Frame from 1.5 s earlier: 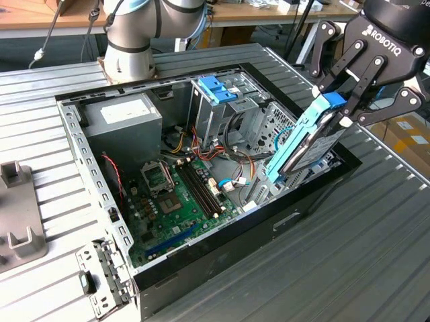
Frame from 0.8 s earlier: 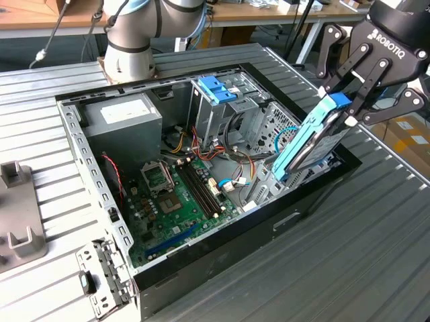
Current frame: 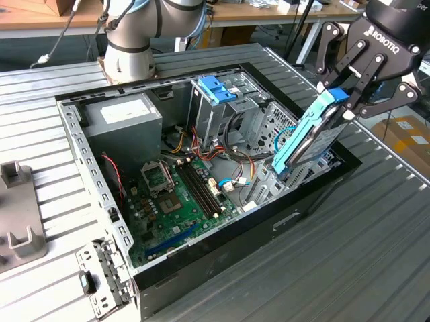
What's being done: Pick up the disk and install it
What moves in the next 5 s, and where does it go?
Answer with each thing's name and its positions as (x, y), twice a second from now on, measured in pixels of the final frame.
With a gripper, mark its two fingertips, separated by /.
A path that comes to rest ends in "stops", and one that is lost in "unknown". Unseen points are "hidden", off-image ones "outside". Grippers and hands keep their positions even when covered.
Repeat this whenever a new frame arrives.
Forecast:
hard disk in blue caddy: (325, 127) (322, 126) (319, 126) (317, 125) (314, 125) (314, 125) (314, 125) (314, 126) (314, 128) stops
gripper: (318, 109)/(332, 123) (305, 108)/(317, 120) (305, 109)/(317, 122) (307, 108)/(319, 121) (311, 107)/(323, 119) (311, 108)/(323, 120) (310, 110)/(322, 122) (310, 112)/(321, 124) (310, 113)/(321, 126) (310, 115)/(322, 127) (309, 117)/(321, 129)

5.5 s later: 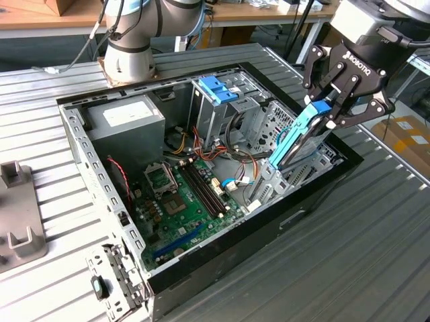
hard disk in blue caddy: (313, 131) (312, 132) (311, 133) (311, 134) (311, 135) (310, 135) (310, 136) (309, 137) (308, 137) (307, 138) (305, 140)
gripper: (308, 119)/(319, 131) (307, 120)/(318, 132) (306, 122)/(317, 134) (305, 123)/(316, 135) (304, 125)/(315, 137) (304, 126)/(315, 138) (303, 126)/(314, 138) (301, 127)/(312, 139) (299, 128)/(310, 140) (296, 129)/(307, 142) (293, 131)/(304, 143)

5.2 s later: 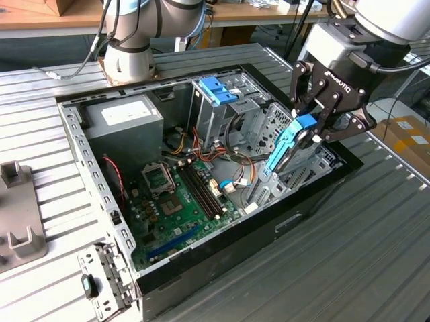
hard disk in blue caddy: (304, 140) (302, 141) (301, 142) (300, 142) (287, 162) (279, 174) stops
gripper: (292, 131)/(303, 144) (290, 132)/(300, 145) (289, 133)/(300, 146) (288, 133)/(299, 146) (287, 131)/(301, 147) (286, 129)/(302, 149) (286, 128)/(303, 147) (289, 137)/(295, 144) (291, 144)/(291, 144) stops

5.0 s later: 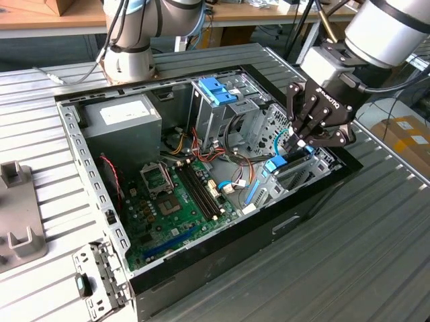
gripper: (292, 147)/(292, 147) (292, 149)/(292, 149) (292, 151)/(292, 151) (291, 154)/(291, 154) (290, 156)/(290, 156) (290, 156)/(290, 156) (289, 157)/(289, 157) (290, 156)/(290, 156) (292, 152)/(293, 152) (295, 148)/(295, 148) (298, 143)/(298, 143)

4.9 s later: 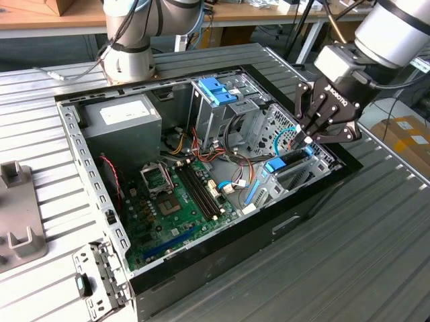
blue and red drive cables: (297, 140) (297, 140) (297, 140) (298, 140) (300, 139) (301, 139) (302, 139) stops
gripper: (298, 144)/(298, 144) (300, 140)/(300, 140) (300, 140)/(300, 140) (303, 139)/(303, 139) (310, 137)/(310, 137) (317, 134)/(317, 134) (323, 131)/(323, 132) (330, 129)/(330, 129) stops

